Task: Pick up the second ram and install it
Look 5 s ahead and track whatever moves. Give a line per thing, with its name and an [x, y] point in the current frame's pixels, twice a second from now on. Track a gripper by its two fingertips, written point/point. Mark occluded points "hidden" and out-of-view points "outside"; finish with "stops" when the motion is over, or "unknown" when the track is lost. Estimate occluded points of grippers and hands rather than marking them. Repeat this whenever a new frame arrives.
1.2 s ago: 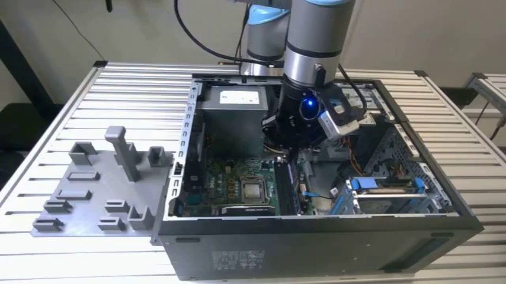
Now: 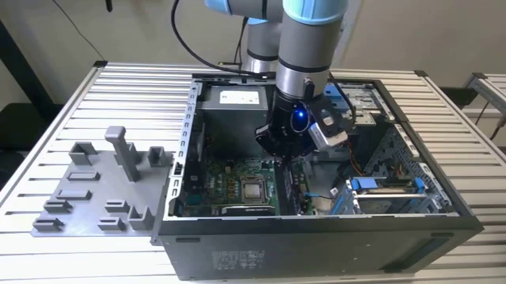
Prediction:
gripper: [286, 167]/[284, 167] [286, 170]/[284, 170] [286, 172]/[283, 172] [286, 174]/[284, 174] [285, 176]/[283, 176] stops

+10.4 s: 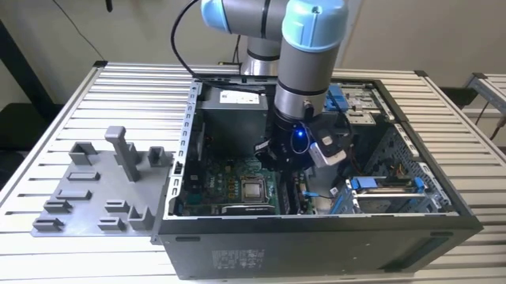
gripper: [287, 181]/[281, 181] [288, 175]/[282, 175] [289, 171]/[283, 171] [287, 171]/[286, 171] stops

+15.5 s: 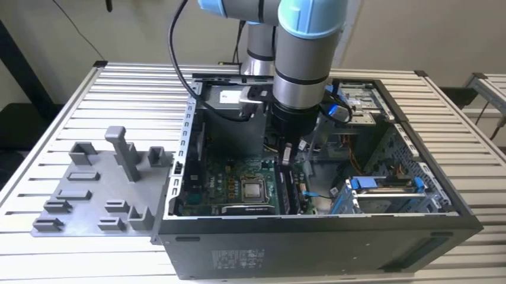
gripper: [285, 170]/[285, 170] [285, 171]/[285, 171] [285, 172]/[285, 172] [285, 173]/[285, 174] [285, 175]/[285, 176] [285, 177]/[285, 178] stops

